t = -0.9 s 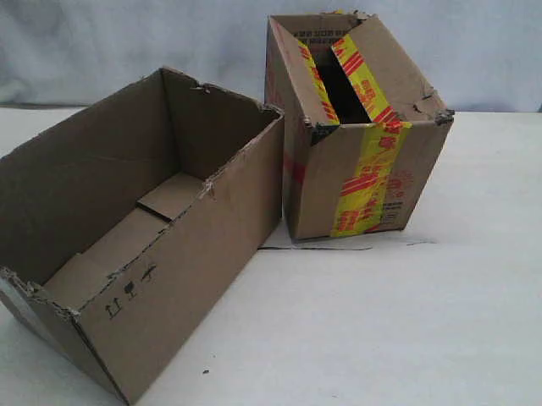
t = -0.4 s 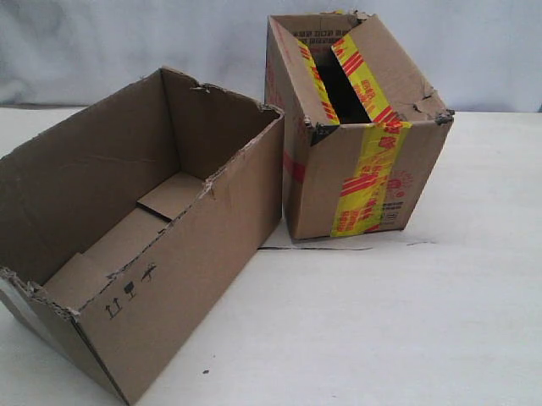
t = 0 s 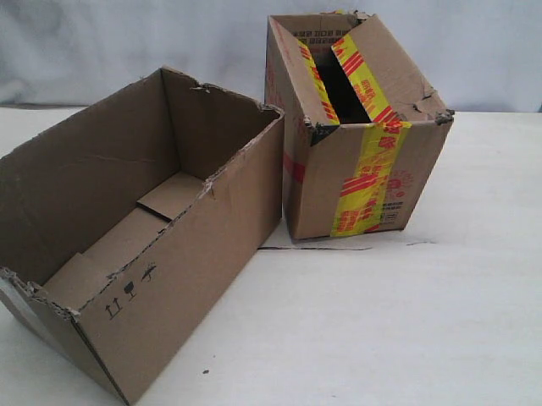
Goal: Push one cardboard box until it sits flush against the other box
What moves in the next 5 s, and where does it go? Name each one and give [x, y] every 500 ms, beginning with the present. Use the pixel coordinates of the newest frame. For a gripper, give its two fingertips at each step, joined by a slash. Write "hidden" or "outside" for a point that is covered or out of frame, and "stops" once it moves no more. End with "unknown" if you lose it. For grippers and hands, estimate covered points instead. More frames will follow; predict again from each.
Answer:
open plain cardboard box: [135, 227] [135, 227] [135, 227] [141, 225] [152, 220] [171, 191] [178, 169] [185, 152] [194, 140] [189, 134] [189, 134]
robot's left gripper: outside outside outside [37, 324]/[37, 324] [87, 333]/[87, 333] [170, 284]/[170, 284] [198, 235]/[198, 235] [202, 203]/[202, 203] [208, 186]/[208, 186] [194, 188]/[194, 188] [197, 143]/[197, 143]

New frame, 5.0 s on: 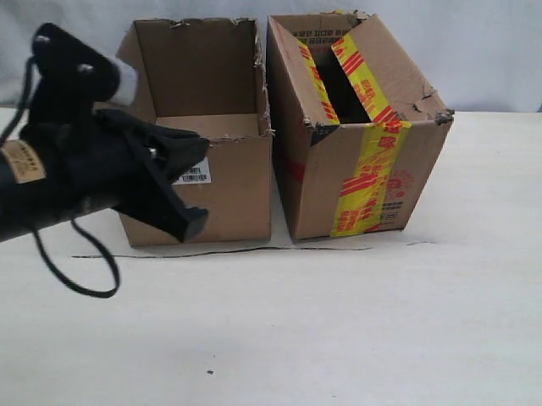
robot's left gripper: [197, 143]/[197, 143] outside outside outside stops

